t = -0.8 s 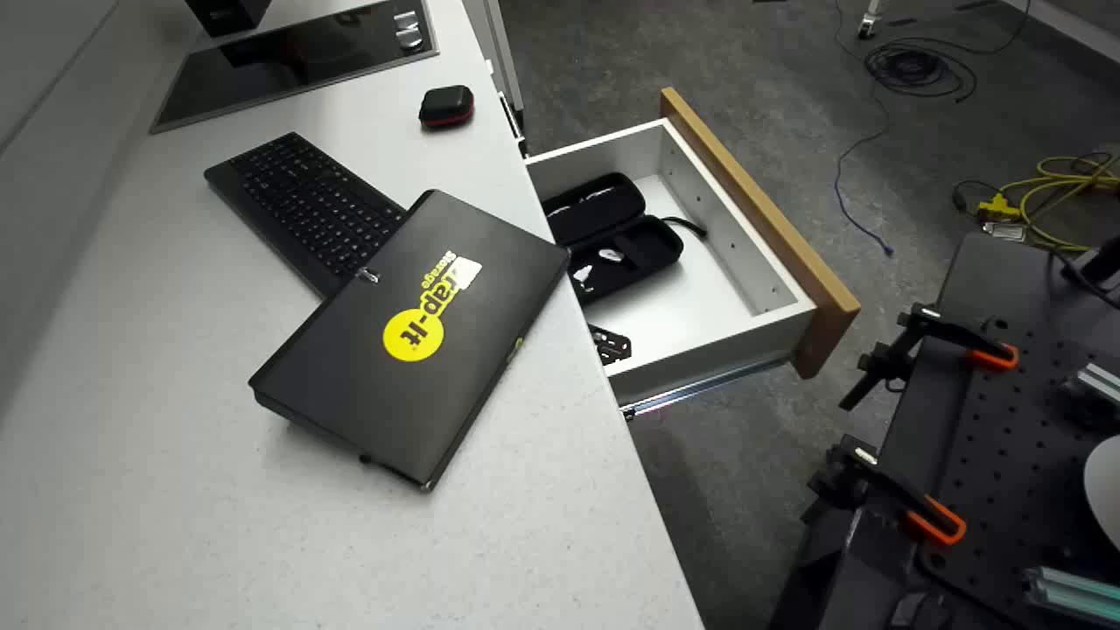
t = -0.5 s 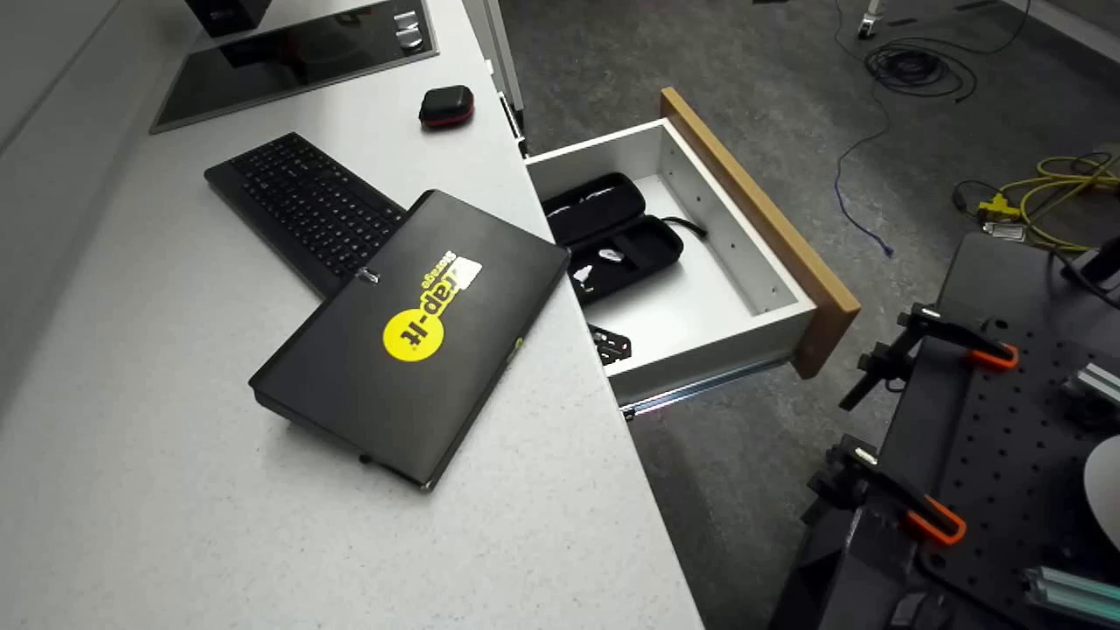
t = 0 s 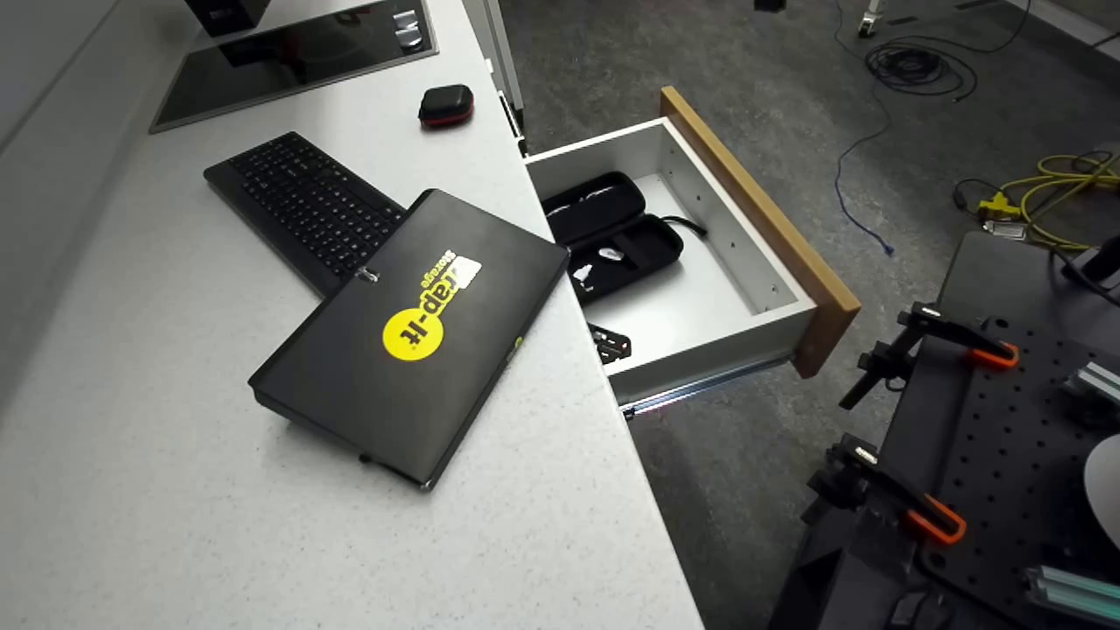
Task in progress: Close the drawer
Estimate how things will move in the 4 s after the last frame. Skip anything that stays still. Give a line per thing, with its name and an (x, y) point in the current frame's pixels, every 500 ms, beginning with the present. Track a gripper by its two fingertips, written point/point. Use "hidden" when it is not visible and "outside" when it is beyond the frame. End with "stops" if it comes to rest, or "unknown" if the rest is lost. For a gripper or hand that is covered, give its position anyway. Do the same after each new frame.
white drawer with wooden front: (686, 252) (686, 252) (686, 252) (686, 252) (686, 252) (661, 259) (633, 267) (609, 273) (586, 280)
black zippered case with strap: (604, 238) (604, 238) (604, 238) (604, 238) (604, 238) (578, 246) hidden hidden hidden
black robot gripper: outside outside outside (781, 103)/(853, 72) (745, 160)/(808, 142) (701, 185)/(757, 176) (669, 197)/(723, 189) (643, 206)/(696, 197) (618, 215)/(670, 204)

